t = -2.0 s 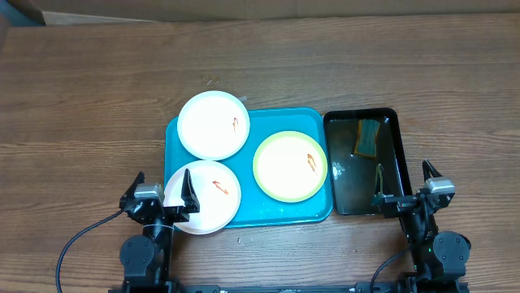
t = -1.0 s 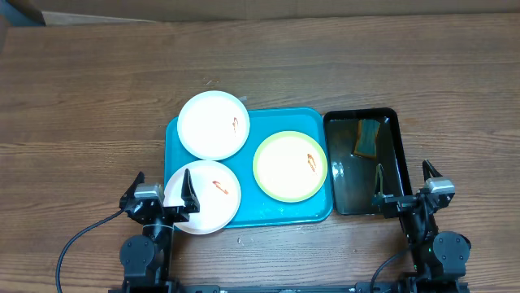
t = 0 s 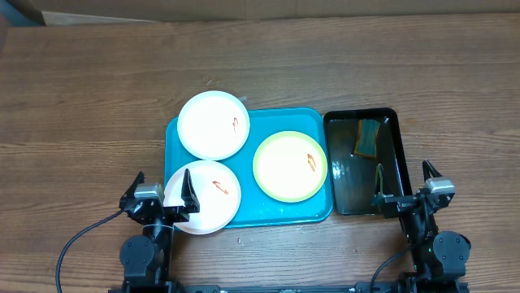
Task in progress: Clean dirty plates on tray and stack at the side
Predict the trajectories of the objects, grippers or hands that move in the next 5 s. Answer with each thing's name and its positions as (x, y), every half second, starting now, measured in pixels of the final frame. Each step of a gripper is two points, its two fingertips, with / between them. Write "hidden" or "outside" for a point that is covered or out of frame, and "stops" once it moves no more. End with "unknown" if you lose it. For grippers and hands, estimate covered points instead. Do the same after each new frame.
green and yellow sponge: (366, 138) (366, 138) (366, 138) (366, 138) (366, 138) (366, 138) (366, 138) (366, 138) (368, 144) (369, 152) (371, 161)
robot's left gripper: (144, 174)/(186, 170) (144, 174)/(186, 170) (144, 174)/(186, 170) (144, 173)/(186, 170) (141, 169)/(188, 172) (161, 124)/(204, 126) (208, 145)/(222, 142) (243, 156)/(262, 156) stops
robot's right gripper: (380, 165)/(423, 162) (380, 165)/(423, 162) (380, 165)/(423, 162) (380, 165)/(423, 162) (380, 165)/(423, 162) (396, 151)/(437, 152) (395, 102)/(438, 116) (377, 124)/(410, 134) (361, 139)/(389, 145) (355, 149)/(377, 153) (369, 169)/(372, 170)

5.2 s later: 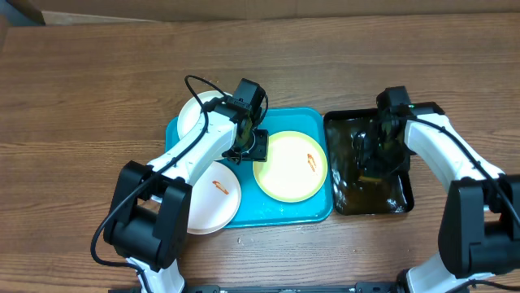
green and yellow sponge: (372, 164) (370, 165) (368, 165) (369, 166) (368, 166) (366, 167) (364, 167) stops
robot's left gripper: (246, 156)/(264, 156) (246, 156)/(264, 156) (246, 156)/(264, 156) (245, 156)/(262, 156) (243, 155)/(260, 155) (243, 156)/(260, 156) (247, 160)/(254, 160) (246, 157)/(250, 157) stops
robot's right gripper: (361, 167)/(384, 171) (370, 163)/(370, 163) (361, 150)/(384, 154) (363, 152)/(380, 155) (363, 159)/(377, 162) (362, 161)/(376, 164) (361, 159)/(374, 162) (348, 161)/(369, 163) (351, 158)/(374, 163) (359, 164)/(369, 166) (370, 161)/(370, 161)

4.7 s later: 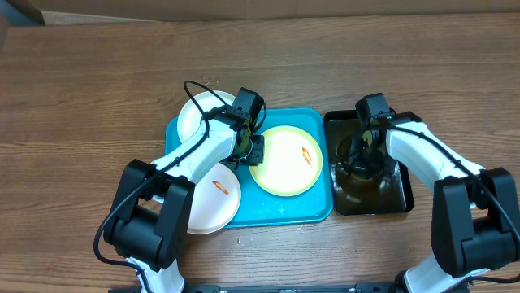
green and yellow sponge: (362, 166) (363, 162) (357, 162) (351, 160) (351, 159) (328, 148) (311, 155) (312, 162) (311, 163) (305, 169) (330, 160)
robot's right gripper: (364, 166)/(365, 167) (369, 160)/(369, 160) (356, 157)/(356, 157) (354, 153)/(354, 153) (359, 152)/(359, 152) (329, 138)/(329, 138) (314, 147)/(314, 147) (313, 154)/(317, 154) (314, 156)/(315, 156) (301, 165)/(303, 165) (285, 158)/(286, 158)

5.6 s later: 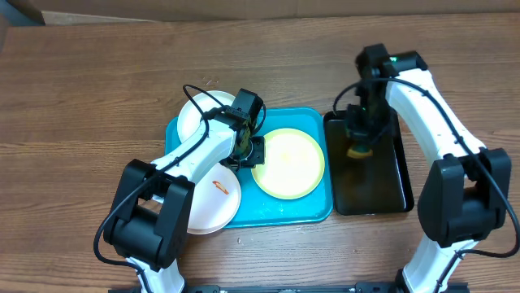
yellow plate: (288, 164) (288, 164) (288, 164) (288, 164) (288, 164) (288, 164) (288, 164) (289, 163) (286, 158) (285, 136) (317, 130)
green and yellow sponge: (360, 148) (364, 159) (367, 165) (368, 164) (369, 162) stops
robot's left gripper: (251, 163)/(252, 162) (250, 163)/(254, 162) (249, 163)/(254, 162) (249, 163)/(255, 162) (248, 163)/(255, 162) (246, 163)/(257, 162) (247, 163)/(260, 163) (254, 163)/(256, 163) (250, 157)/(250, 157) (246, 133)/(246, 133) (280, 115)/(280, 115)
robot's right gripper: (360, 143)/(360, 143) (354, 156)/(384, 159) (361, 164)/(378, 166) (361, 173)/(378, 175) (359, 148)/(383, 152) (359, 134)/(385, 138) (400, 121)/(437, 138) (410, 111)/(445, 130) stops

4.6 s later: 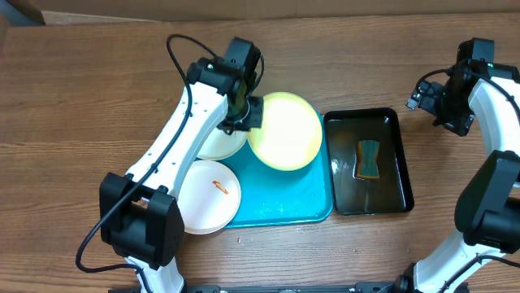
yellow plate: (284, 131) (325, 129) (370, 129) (361, 127) (361, 121) (350, 114) (285, 113) (206, 114) (127, 116) (128, 121) (129, 123)
robot's left gripper: (247, 126)/(247, 126) (291, 117)/(291, 117) (337, 123)/(338, 123) (342, 117)/(342, 117) (344, 113)/(344, 113) (336, 108)/(336, 108) (255, 85)/(255, 85) (109, 88)/(109, 88) (94, 130)/(94, 130) (102, 130)/(119, 116) (169, 112)/(191, 106)

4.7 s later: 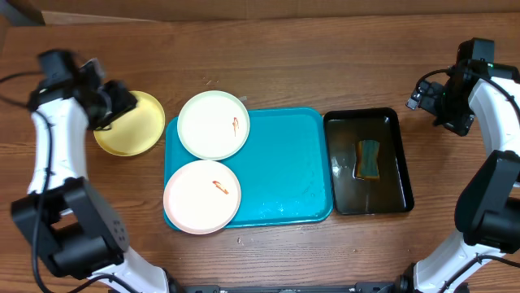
white plate with sauce smear: (213, 125) (213, 125) (213, 125) (213, 125) (213, 125) (215, 126) (234, 129) (273, 140) (284, 149) stops
robot's left gripper: (125, 109)/(143, 98) (166, 114)/(193, 110) (162, 122)/(187, 119) (175, 131)/(193, 129) (177, 129)/(197, 126) (179, 125)/(194, 124) (195, 135)/(204, 134) (242, 148)/(246, 148) (232, 155)/(247, 154) (182, 181)/(191, 178) (158, 208)/(170, 198)

